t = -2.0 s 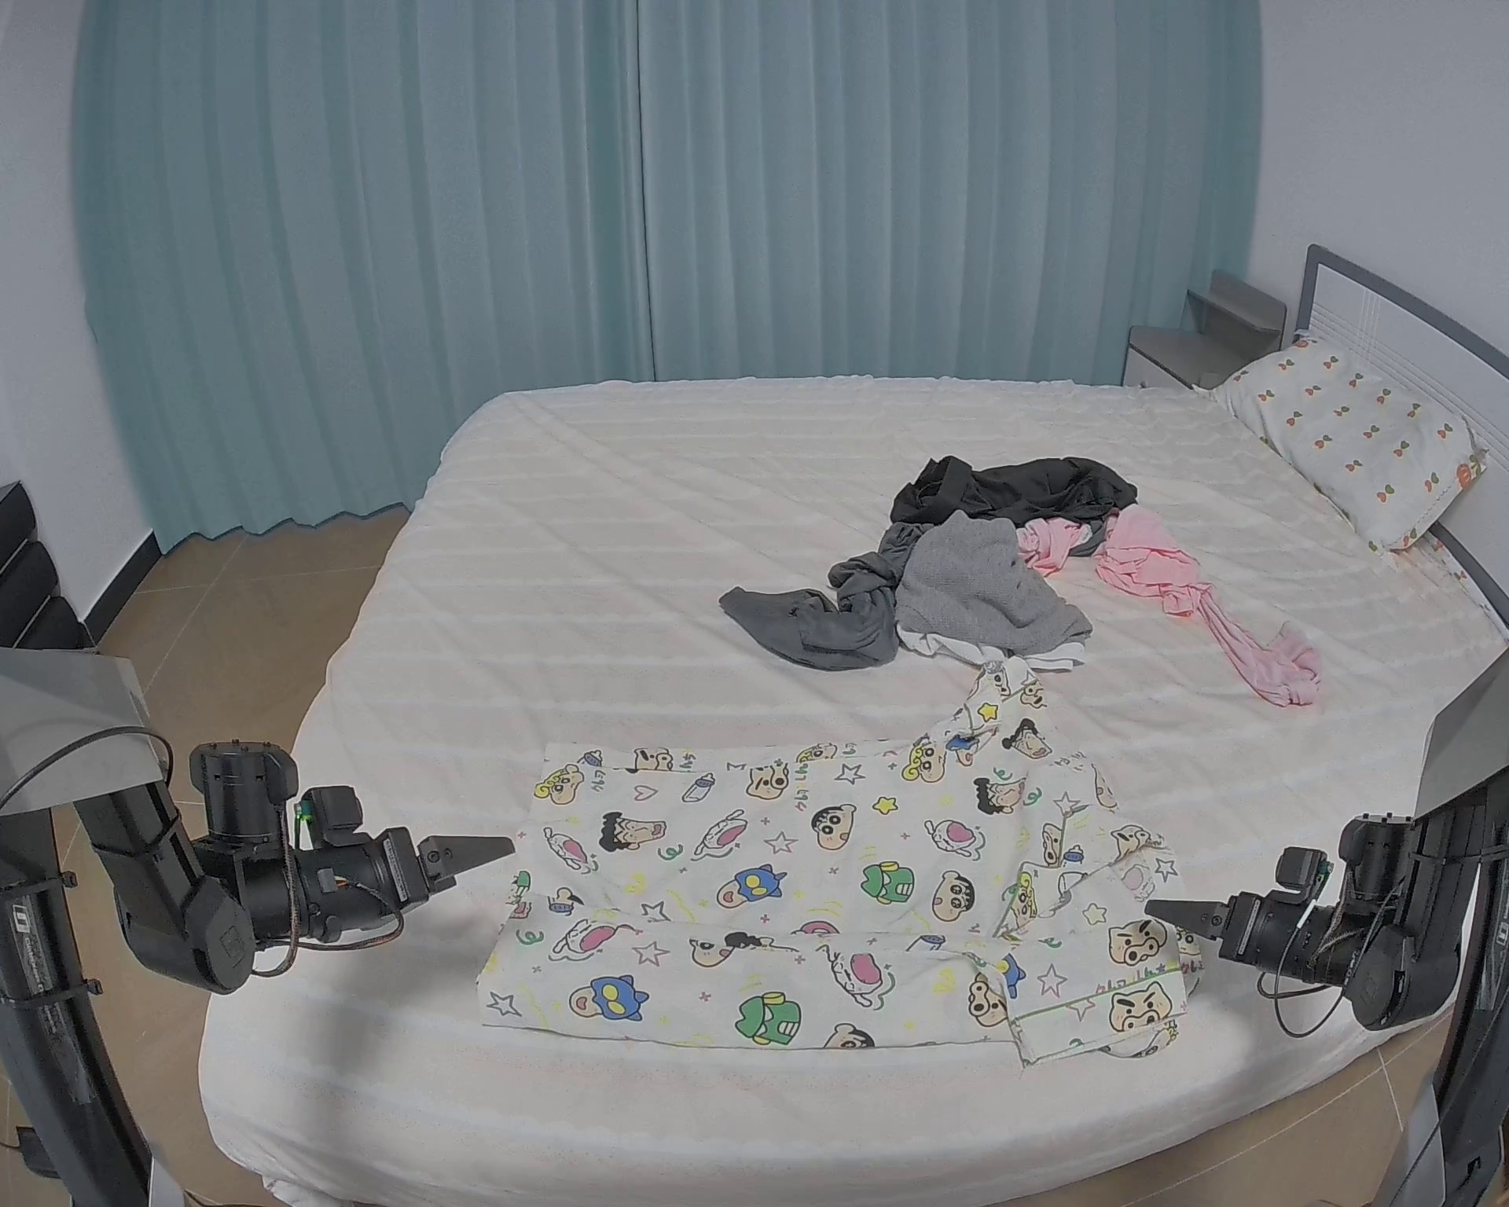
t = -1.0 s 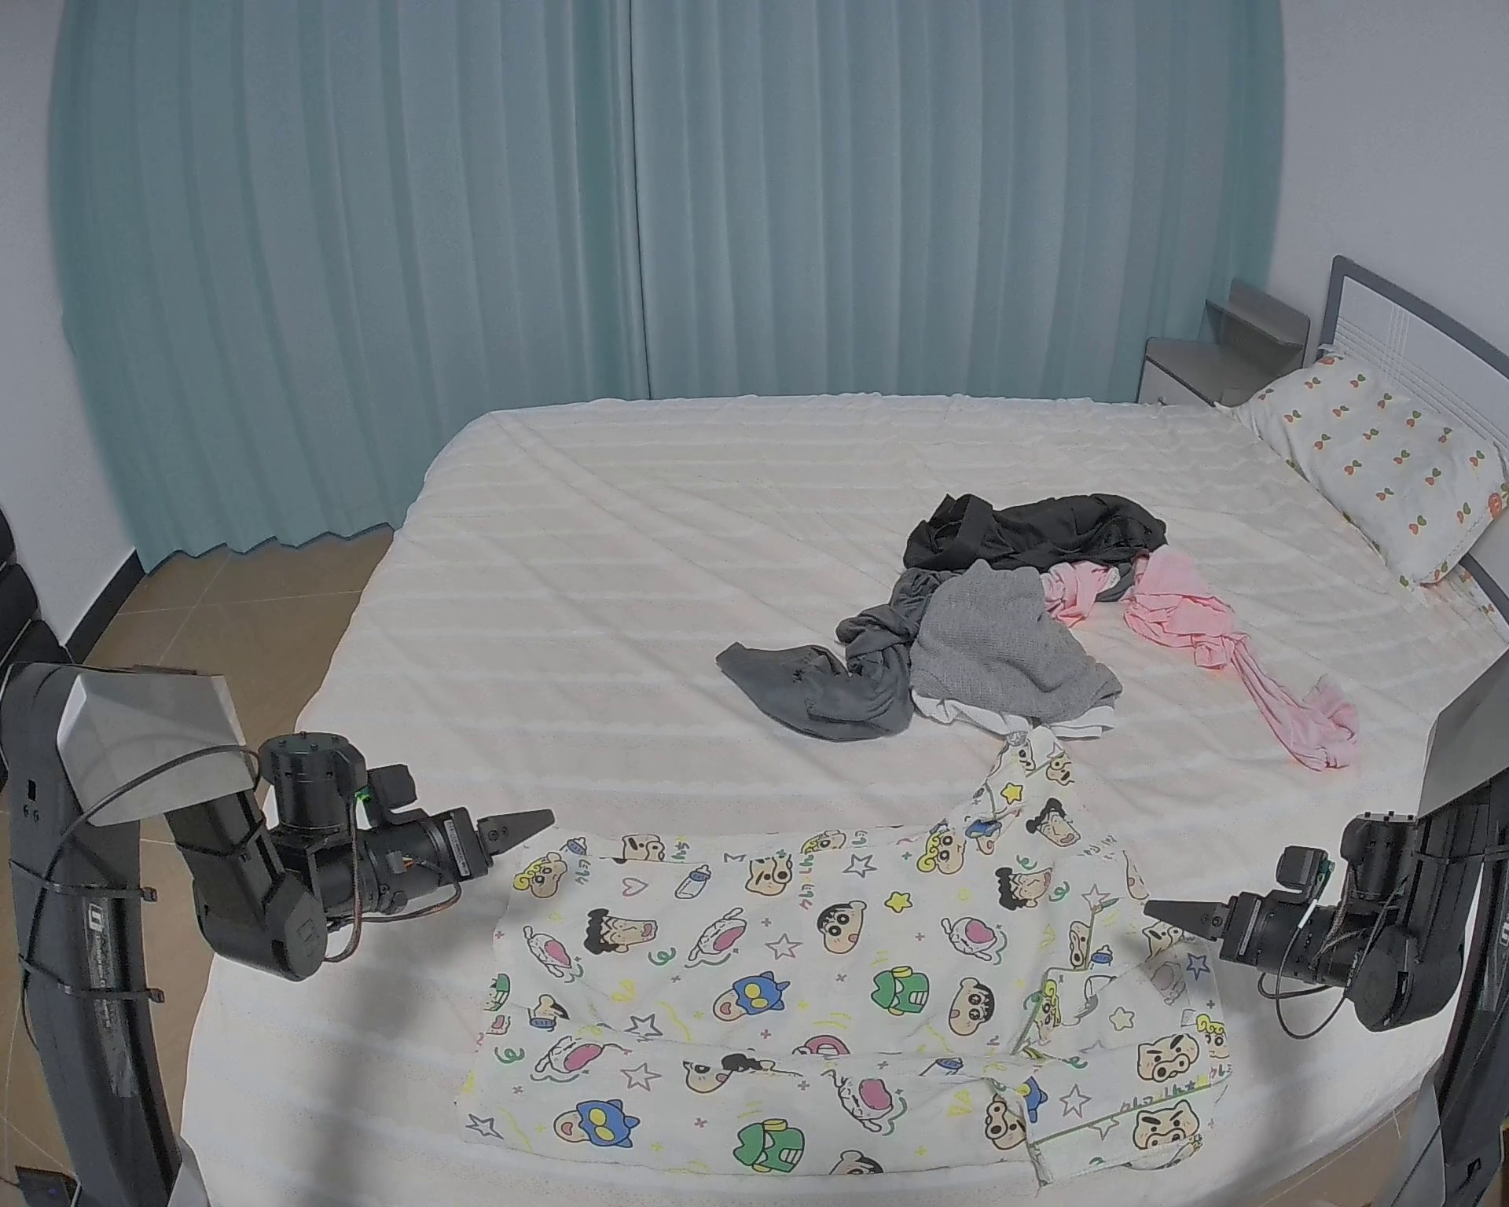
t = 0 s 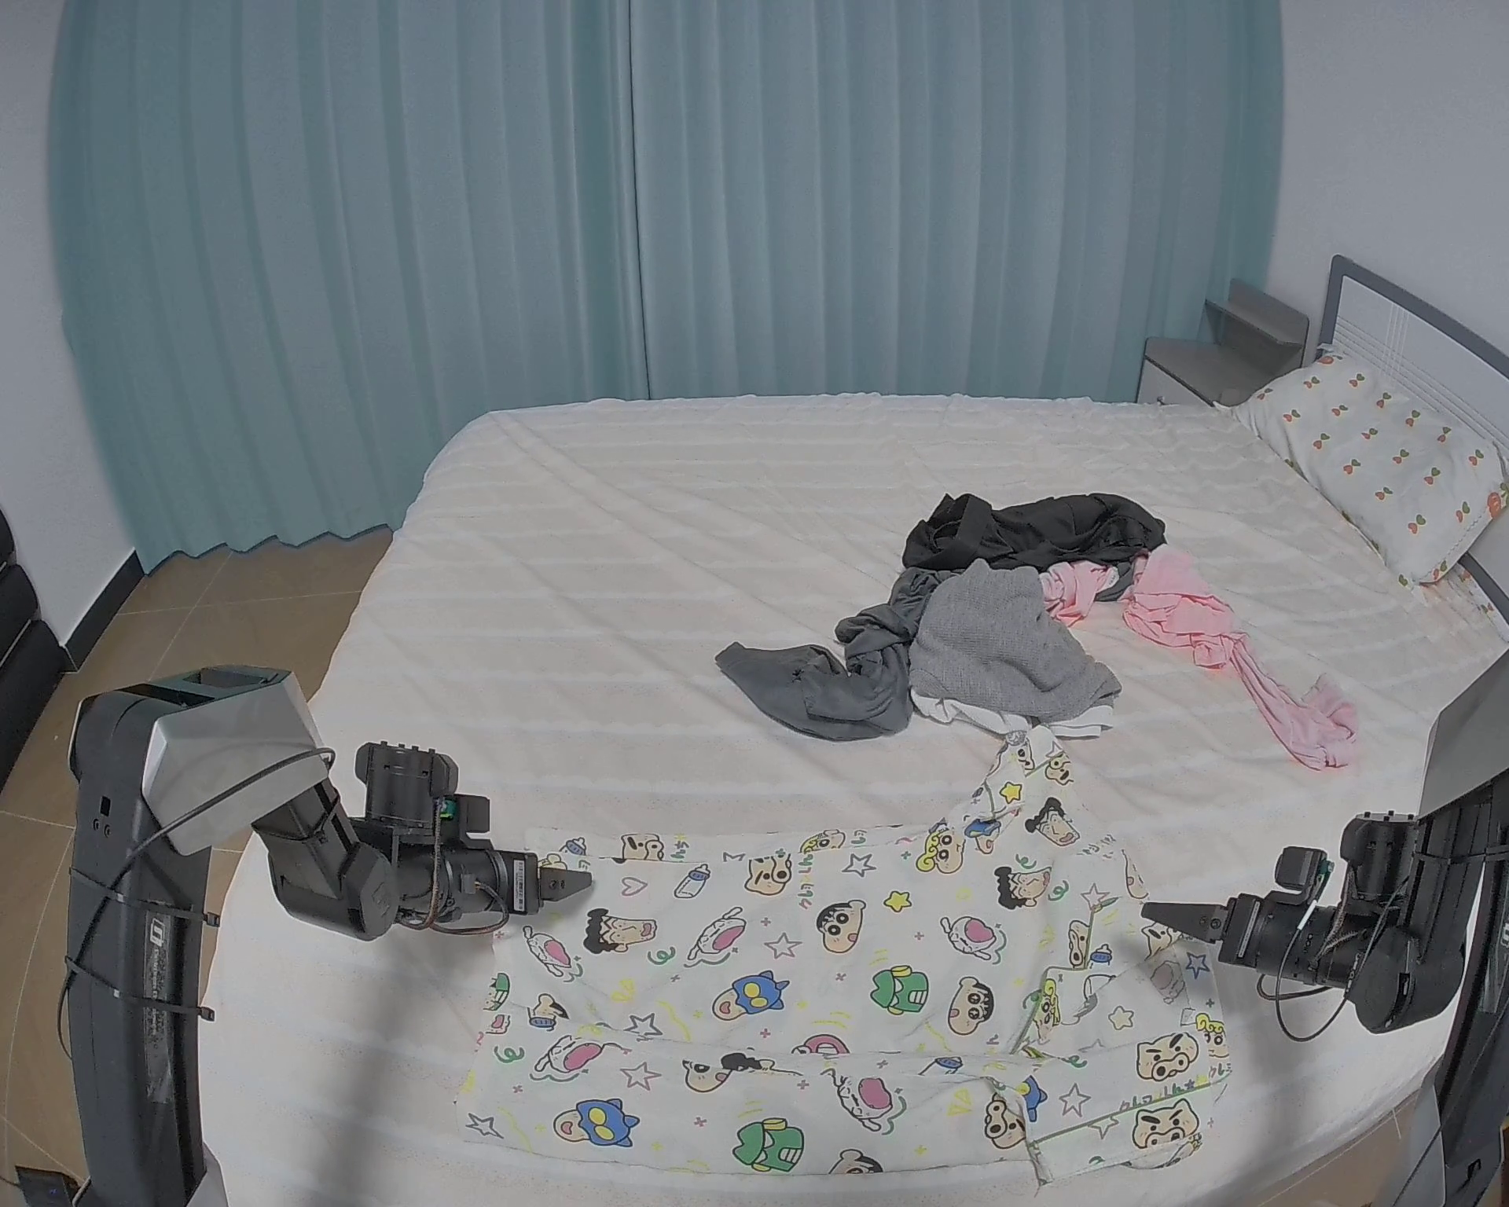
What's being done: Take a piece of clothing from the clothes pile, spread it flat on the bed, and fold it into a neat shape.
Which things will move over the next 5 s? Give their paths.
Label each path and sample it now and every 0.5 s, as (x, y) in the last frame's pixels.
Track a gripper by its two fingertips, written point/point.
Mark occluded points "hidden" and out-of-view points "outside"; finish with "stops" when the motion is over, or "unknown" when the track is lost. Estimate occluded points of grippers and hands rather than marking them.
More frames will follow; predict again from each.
robot's left gripper: (504, 871)/(585, 880) (558, 866)/(571, 867) (553, 798)/(556, 796) (536, 795)/(540, 794) (538, 804)/(542, 803) (539, 803)/(542, 802) (538, 791)/(541, 790) (535, 782)/(539, 781) stops
robot's right gripper: (1148, 907)/(1191, 920) (1144, 904)/(1188, 916) (1122, 805)/(1171, 832) (1076, 795)/(1130, 823) (1035, 810)/(1092, 836) (1065, 822)/(1070, 824) (1081, 806)/(1084, 807) (1091, 803)/(1093, 804) (1037, 812)/(1087, 837) (1056, 818)/(1071, 826) (1083, 790)/(1085, 791)

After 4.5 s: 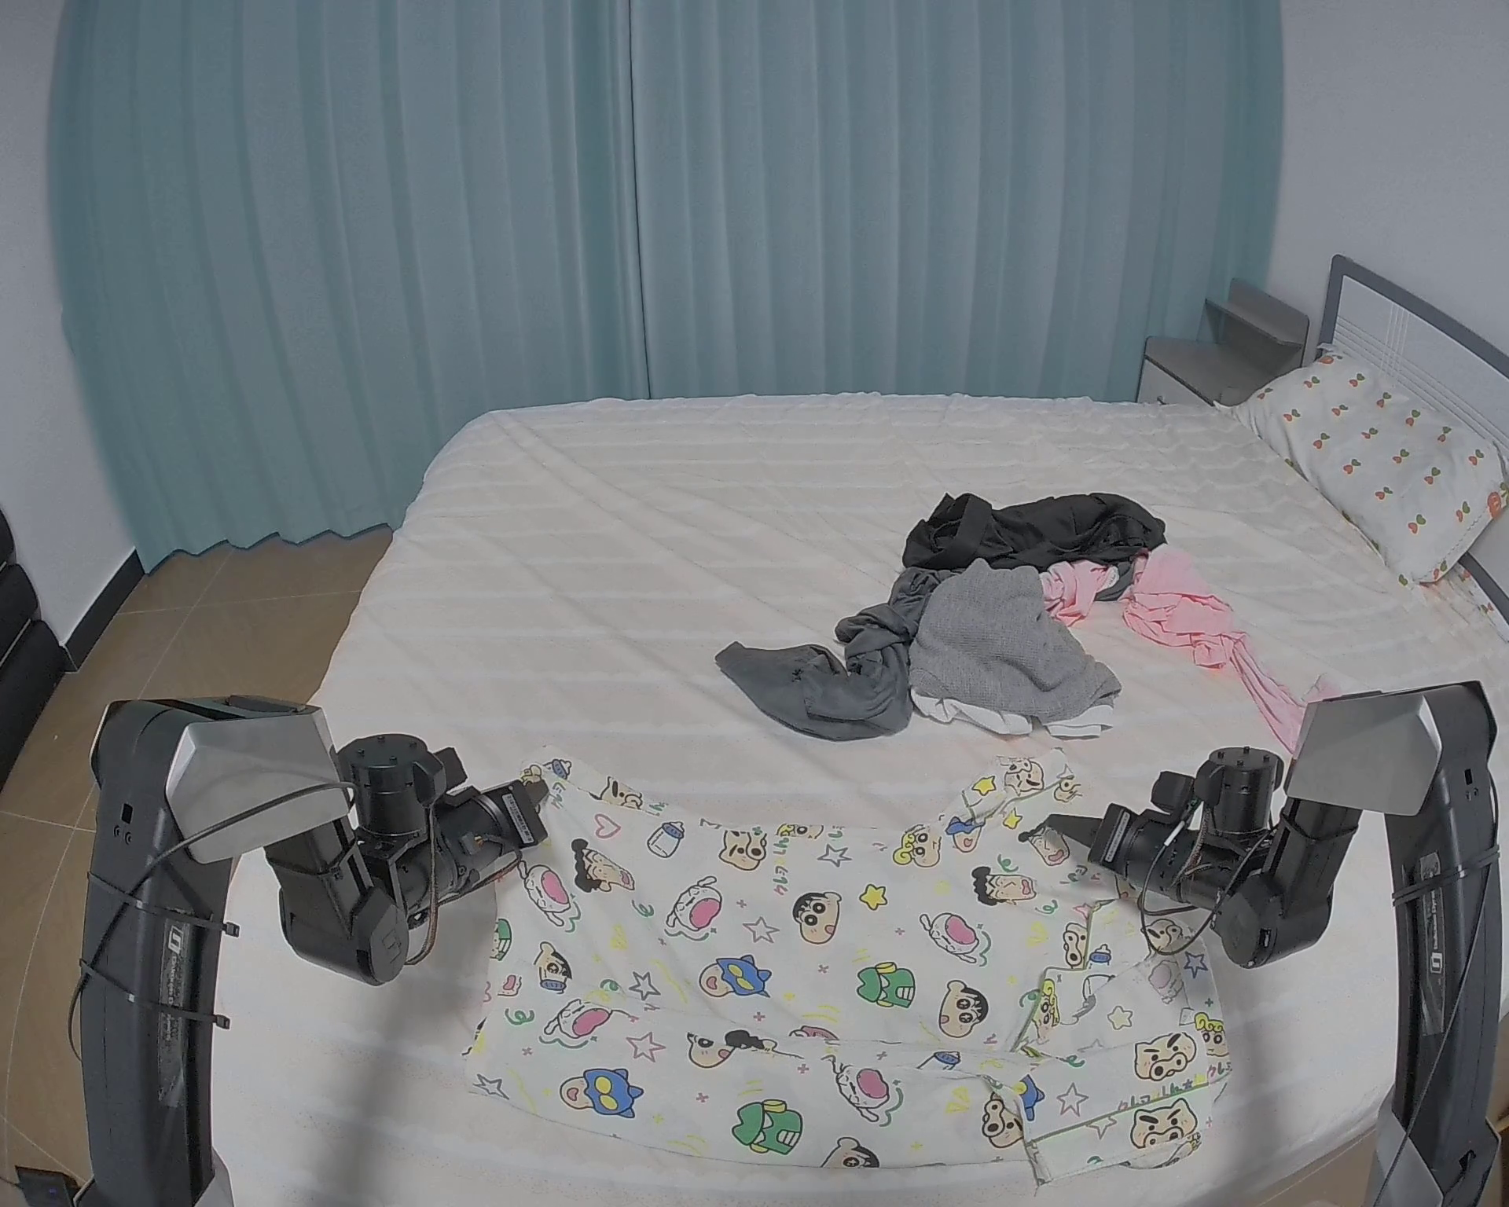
robot's left gripper: (535, 788)/(538, 786) (530, 777)/(534, 776) (525, 760)/(528, 759) (526, 764)/(529, 762) (521, 789)/(568, 775) (522, 805)/(593, 786) (532, 817)/(603, 802) (552, 797)/(556, 796) (543, 779)/(547, 778) (532, 774)/(536, 773) (523, 780)/(527, 779)
robot's right gripper: (1056, 818)/(1071, 826) (1083, 790)/(1085, 791) (1092, 782)/(1094, 783) (1098, 787)/(1099, 788) (1094, 793)/(1095, 794) (1089, 799)/(1090, 800) (1083, 803)/(1085, 804) (1087, 802)/(1088, 803) (1099, 798)/(1100, 799) (1123, 782)/(1124, 783) (1129, 800)/(1130, 802)

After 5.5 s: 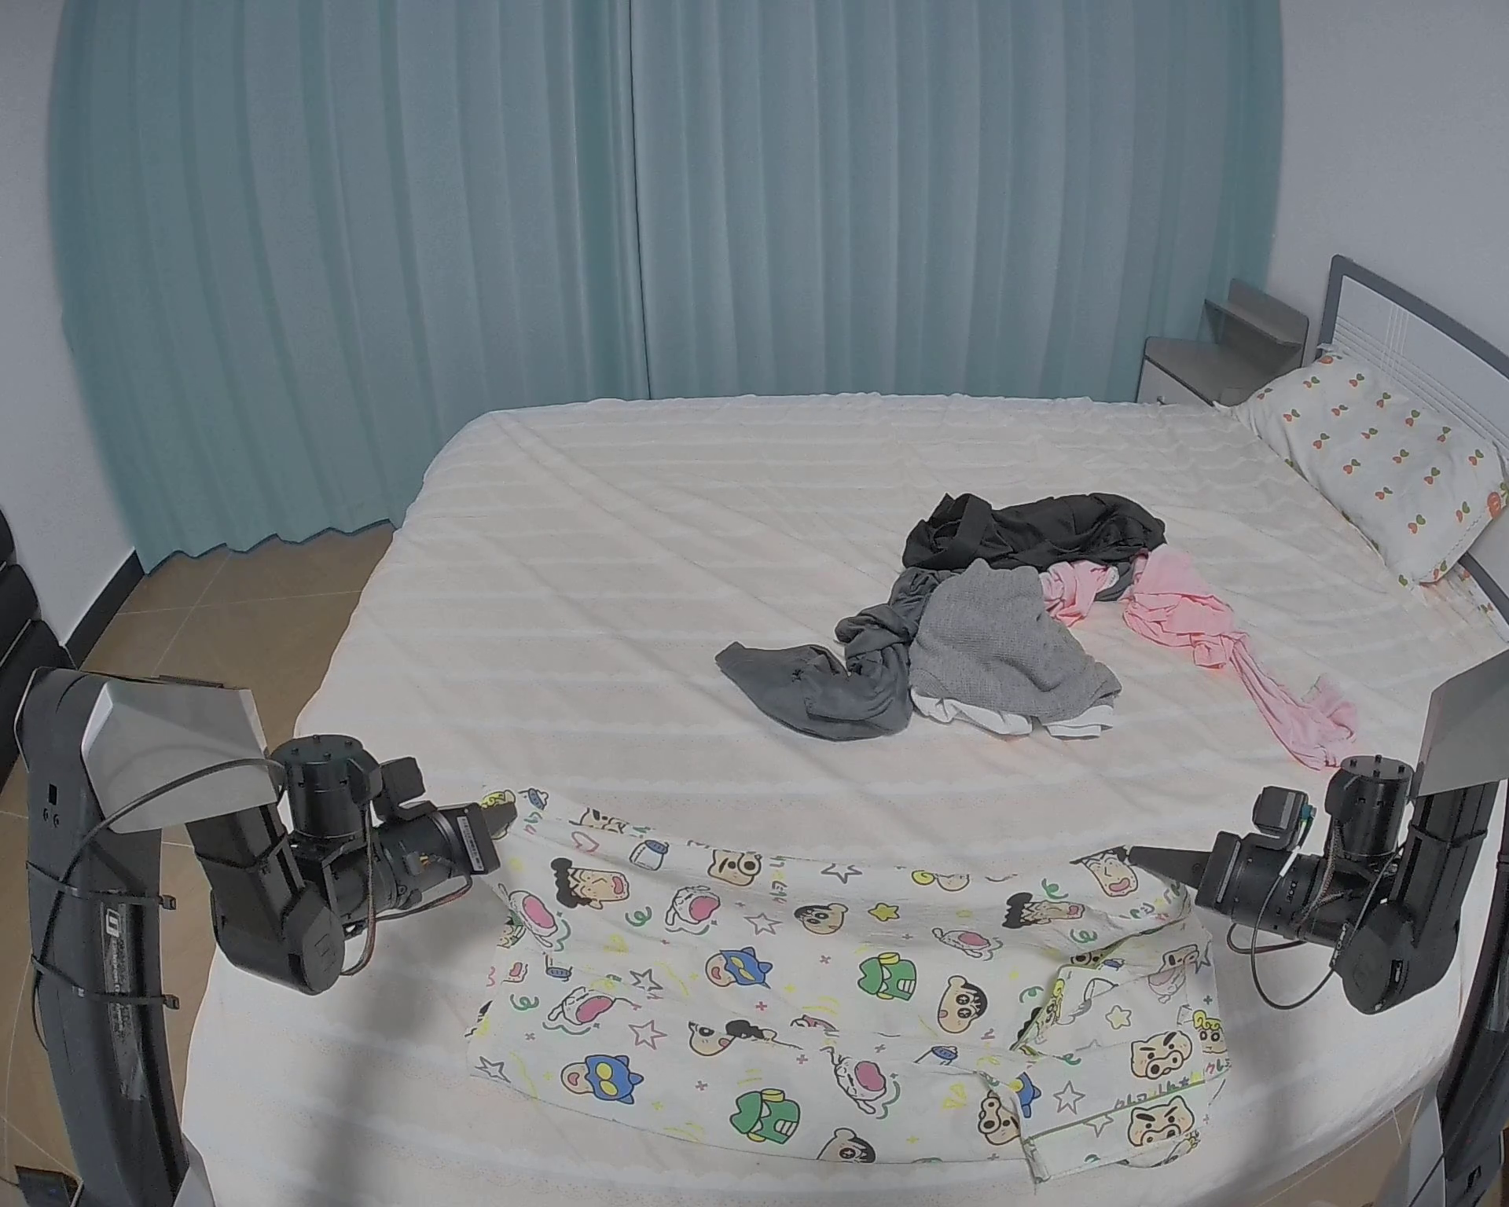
white cartoon-print shirt: (853, 997) (859, 1022) (863, 1039) stops
robot's left gripper: (502, 814)/(506, 814) (493, 903)/(497, 904) (500, 970)/(504, 971) (471, 987)/(534, 1003) (426, 975)/(479, 966) (413, 959)/(448, 911) stops
robot's right gripper: (1137, 857)/(1138, 858) (1149, 914)/(1150, 914) (1141, 999)/(1143, 998) (1121, 1045)/(1158, 1028) (1162, 986)/(1210, 969) (1150, 937)/(1189, 955) (1114, 982)/(1159, 995) (1132, 1005)/(1134, 1005) (1152, 1005)/(1154, 1005) (1136, 1022)/(1183, 1014) (1165, 917)/(1228, 906)

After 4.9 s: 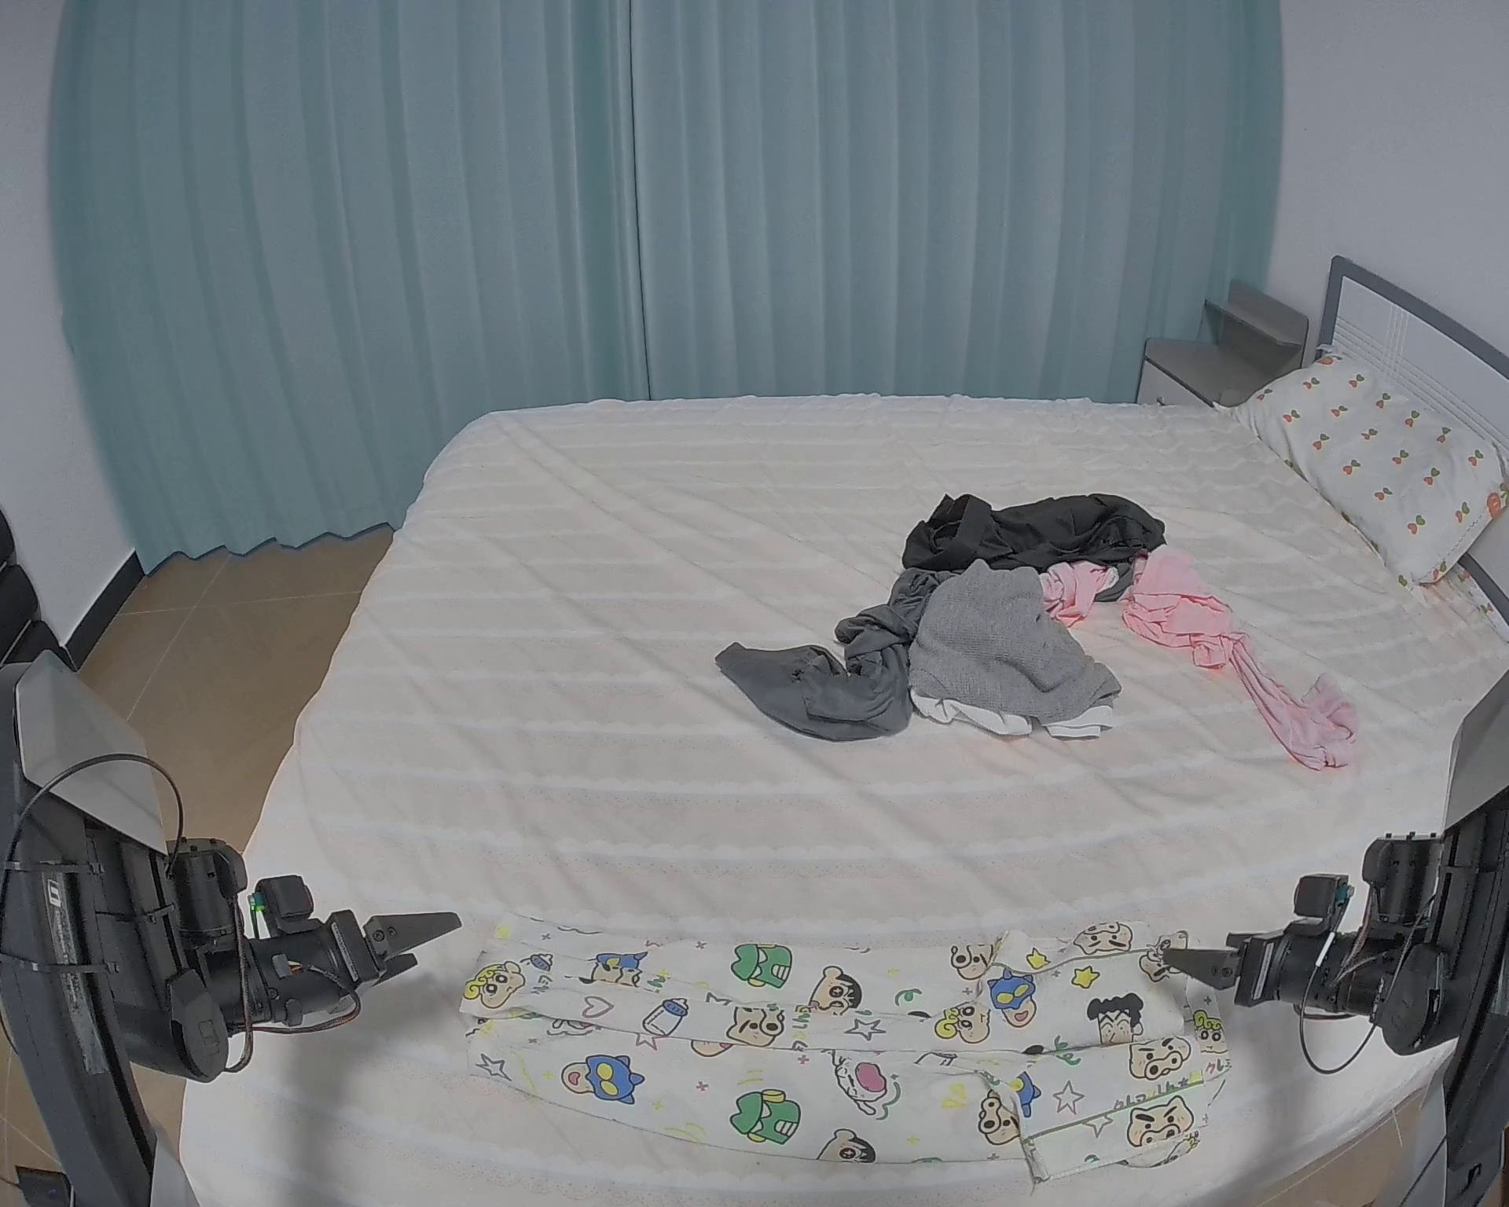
white cartoon-print shirt: (865, 1044) (865, 1044) (865, 1044) (865, 1044) (865, 1044) (865, 1044) (865, 1044) (862, 1041) (856, 1035) (848, 1023) (840, 1008)
robot's left gripper: (412, 958)/(454, 921) (413, 960)/(455, 922) (413, 961)/(455, 924) (414, 962)/(456, 924) (414, 962)/(456, 925) (422, 947)/(480, 912) (476, 939)/(544, 915) (512, 953)/(521, 951) (513, 900)/(516, 900) (529, 814)/(533, 814) (539, 762)/(542, 761)
robot's right gripper: (1169, 941)/(1232, 929) (1033, 893)/(1106, 891) (959, 939)/(1037, 937) (996, 940)/(1000, 940) (993, 936)/(997, 936) (984, 927)/(1065, 929) (1066, 944)/(1134, 976) stops

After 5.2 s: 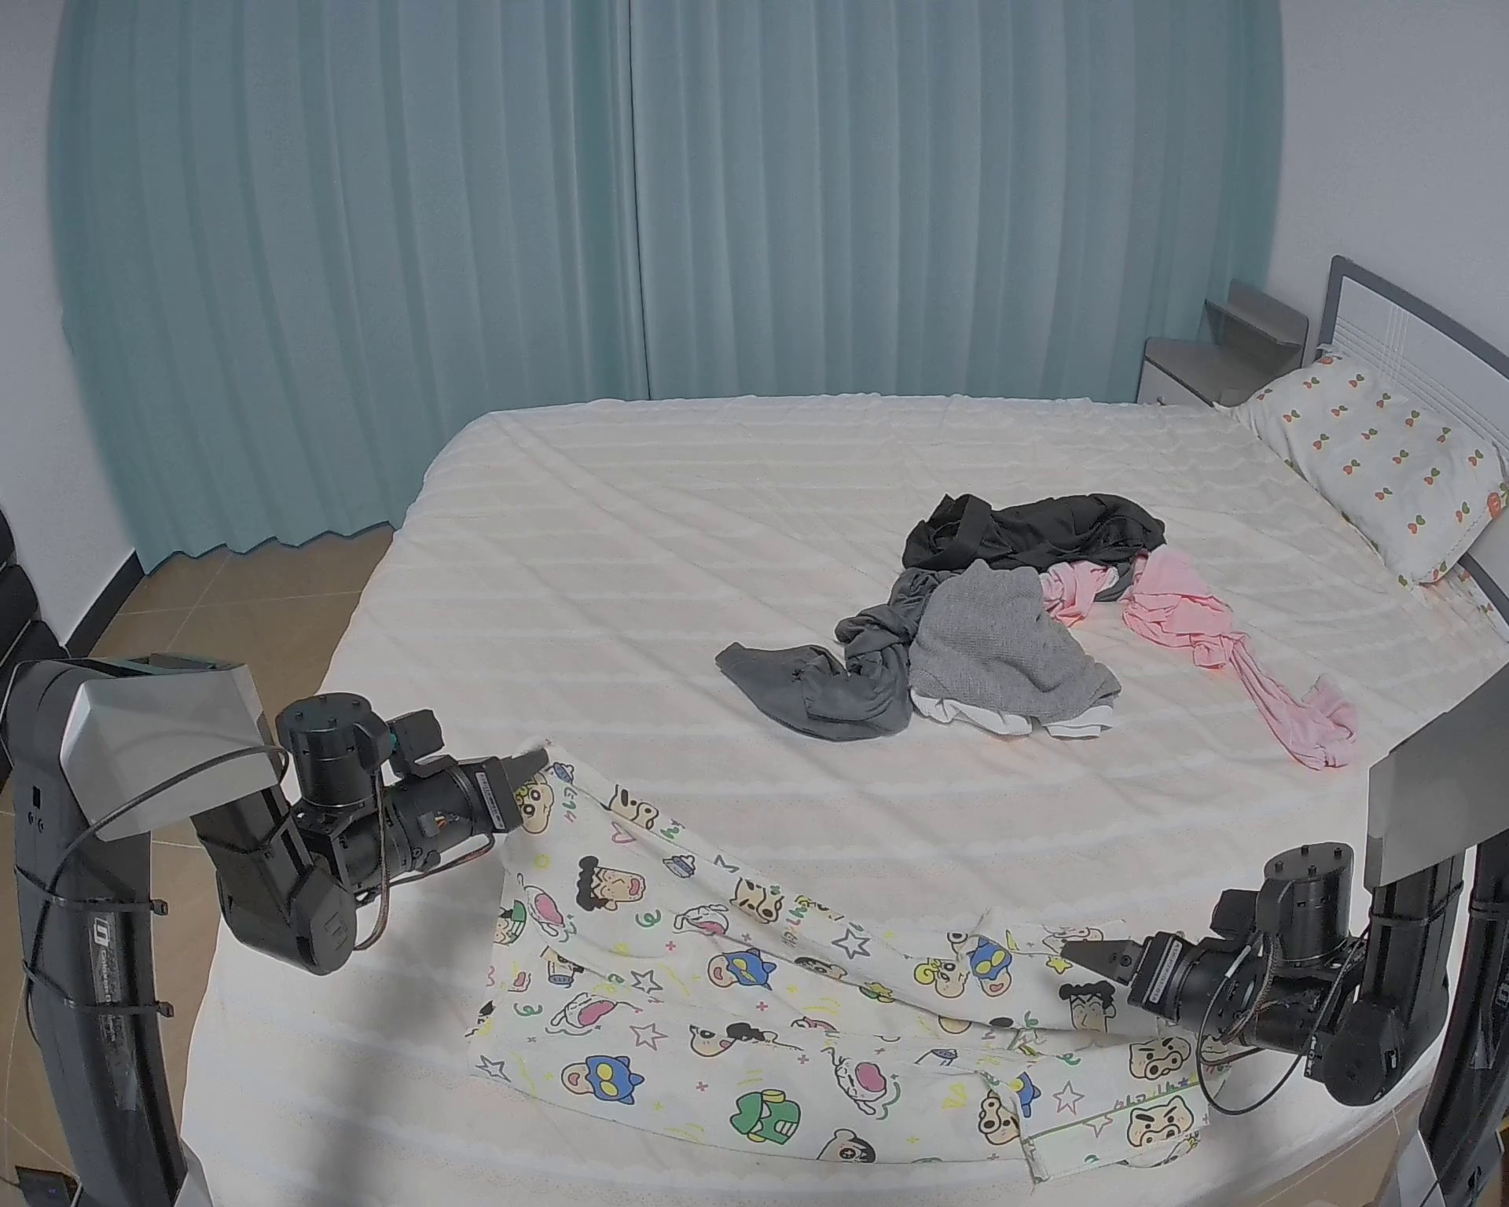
white cartoon-print shirt: (837, 1002) (850, 1018) (861, 1030) (861, 1030) (861, 1030) (860, 1030) (855, 1026) (851, 1023) (855, 1029) stops
robot's left gripper: (538, 764)/(541, 764) (505, 865)/(509, 865) (488, 950)/(492, 950) (494, 979)/(497, 980) (495, 982)/(499, 984) (496, 982)/(500, 983) (490, 943)/(494, 944) (497, 845)/(501, 845) (491, 823)/(494, 823) (486, 906)/(490, 906) (468, 951)/(517, 960)
robot's right gripper: (1068, 948)/(1137, 981) (1069, 952)/(1137, 984) (1103, 923)/(1169, 956) (1117, 962)/(1192, 983) (1096, 992)/(1172, 1010) (1131, 1010)/(1134, 1011) (1155, 974)/(1159, 976) (1161, 961)/(1165, 962) (1163, 972)/(1166, 974) (1158, 1004)/(1161, 1005) (1141, 1042)/(1172, 1044)

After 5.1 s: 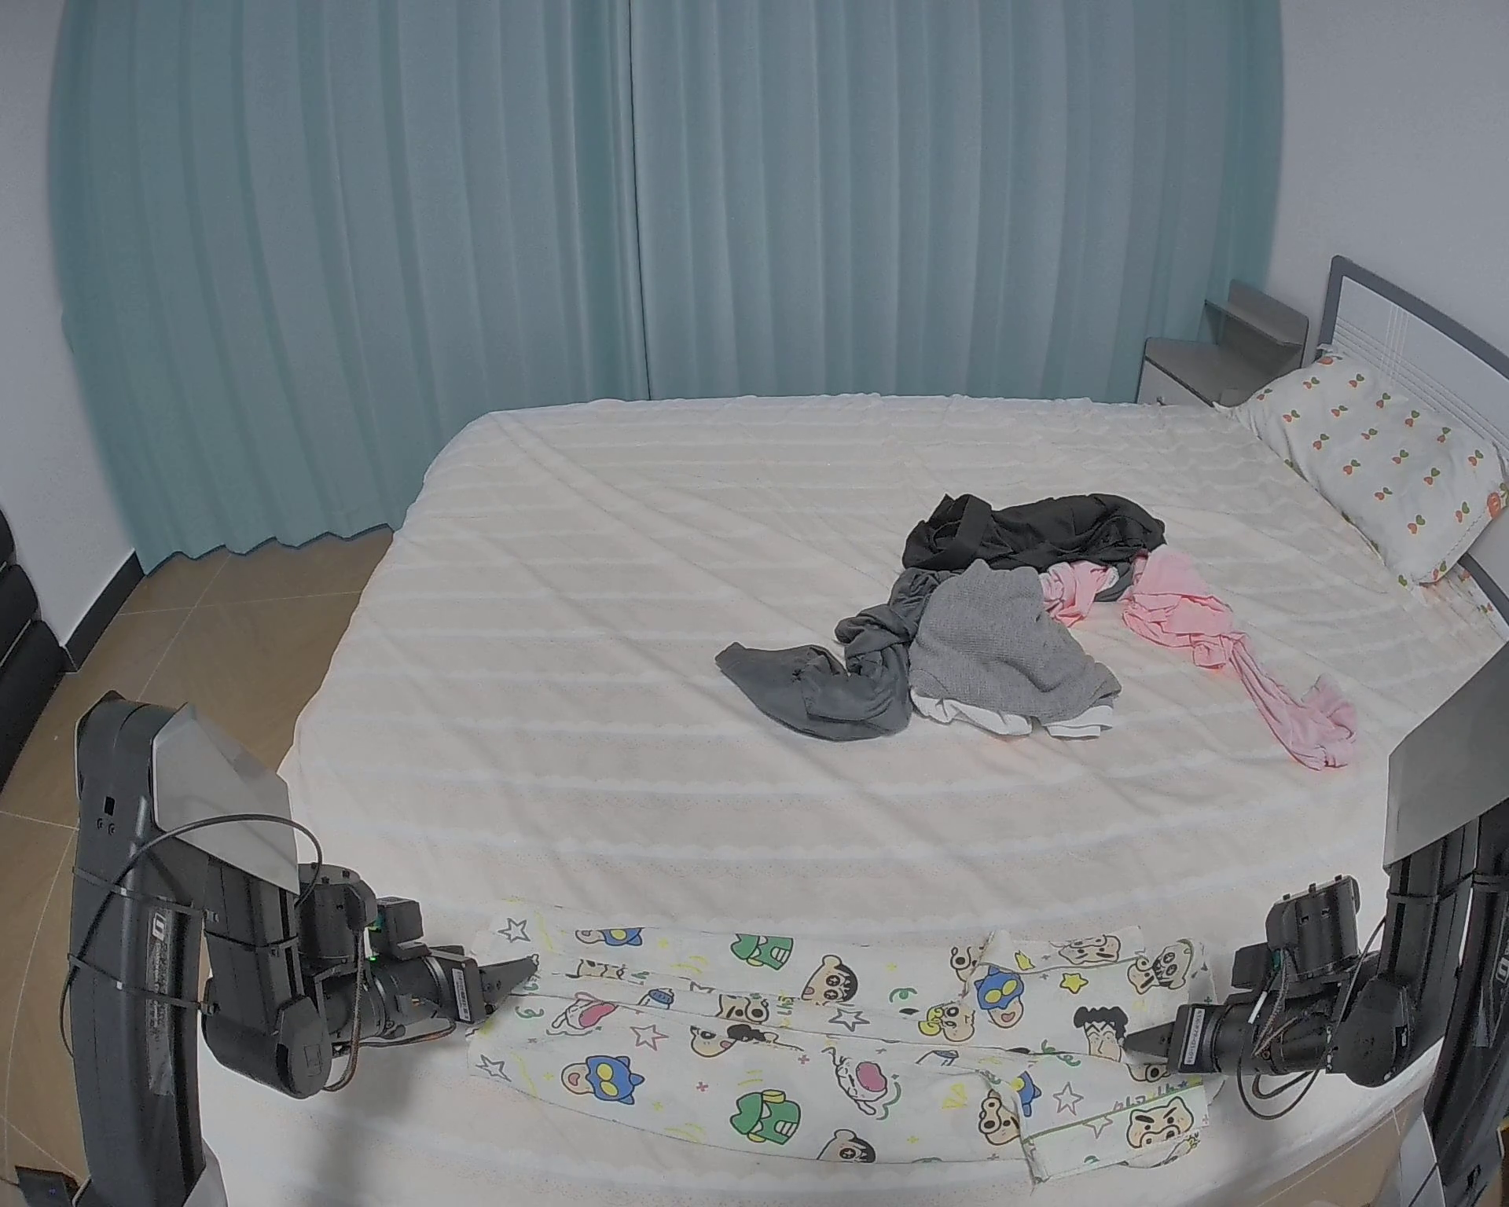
white cartoon-print shirt: (861, 1037) (861, 1037) (861, 1037) (860, 1037) (859, 1037) (858, 1037) (793, 1023) (711, 1005) (630, 988) (538, 959) (554, 967)
robot's left gripper: (452, 953)/(526, 965) (418, 956)/(497, 957) (453, 980)/(537, 977) (478, 988)/(572, 995) (505, 997)/(546, 1002) (514, 983)/(519, 983) (463, 959)/(468, 960) (373, 911)/(378, 912) (259, 835)/(263, 834) (204, 789)/(208, 788) (273, 792)/(278, 791)
robot's right gripper: (1127, 1041)/(1189, 1045) (1138, 1016)/(1221, 1021) (1168, 974)/(1234, 1014) (1201, 967)/(1255, 1011) stops

